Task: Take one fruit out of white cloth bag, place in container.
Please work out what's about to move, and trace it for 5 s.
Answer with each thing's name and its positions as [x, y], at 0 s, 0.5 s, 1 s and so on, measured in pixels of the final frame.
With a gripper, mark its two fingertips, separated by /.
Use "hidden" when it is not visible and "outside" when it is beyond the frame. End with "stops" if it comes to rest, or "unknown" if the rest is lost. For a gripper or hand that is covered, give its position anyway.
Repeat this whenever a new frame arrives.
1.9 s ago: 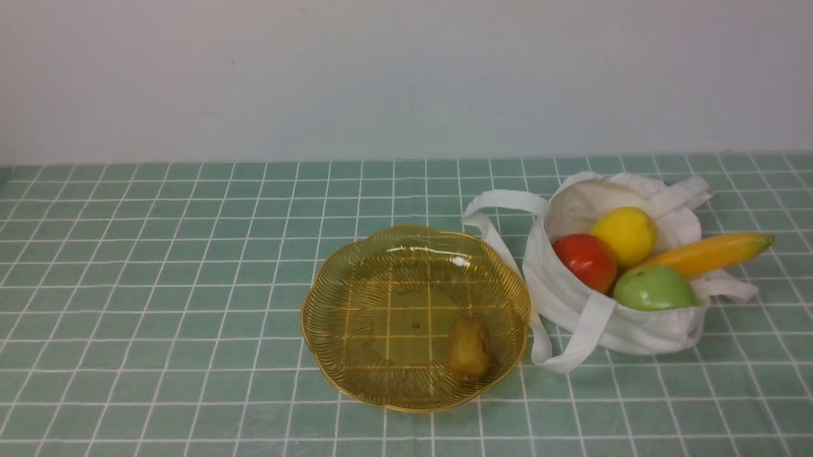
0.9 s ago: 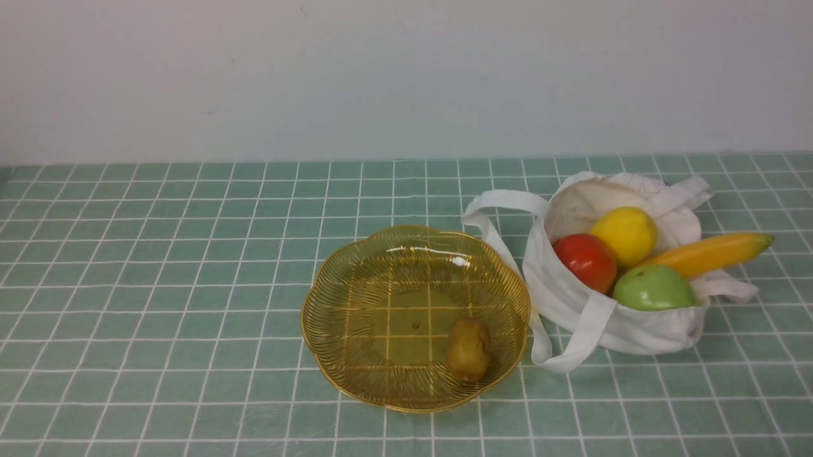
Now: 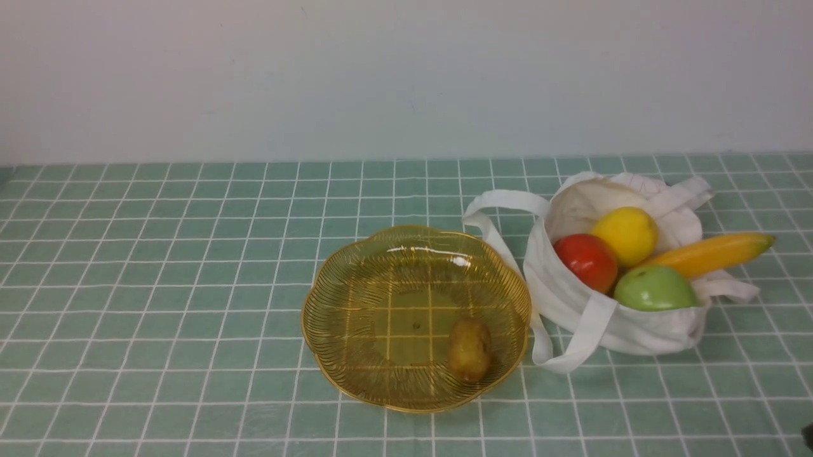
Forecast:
yellow banana: [700, 258] [700, 258] [700, 258] [700, 258] [699, 261] [701, 268] [722, 278] [722, 275] [722, 278] [710, 278] [703, 259]
green apple: [654, 296] [654, 296] [654, 296] [654, 296] [654, 296] [663, 301] [659, 298] [659, 298] [659, 298] [659, 296] [676, 301]
robot's right gripper: outside outside [709, 266]/[736, 272] [735, 221]/[786, 254] [736, 232]/[782, 265] [756, 234]/[767, 242] [797, 158]/[797, 158] [800, 187]/[801, 188] [741, 239]/[808, 267] [711, 257]/[767, 290] [725, 242]/[753, 258]

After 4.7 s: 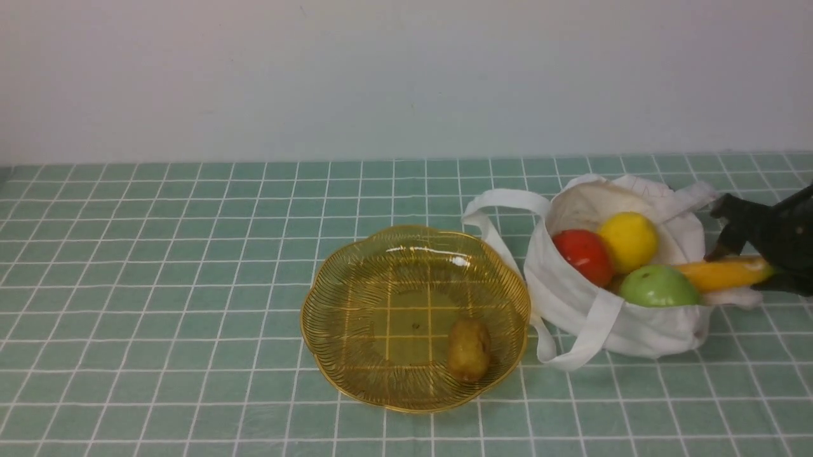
yellow banana: [703, 277] [703, 248] [575, 258] [447, 269] [418, 292] [389, 314] [384, 319] stops
green apple: [658, 294] [687, 306] [676, 307] [666, 307] stops
yellow lemon: [626, 241] [638, 246] [643, 252] [648, 258] stops
red round fruit: [581, 259] [591, 267] [593, 270] stops
robot's right gripper: [714, 256]/[754, 279] [750, 197]/[780, 212] outside [467, 191]/[496, 191] [396, 240]/[451, 234] [542, 162]/[568, 157] outside outside outside outside outside

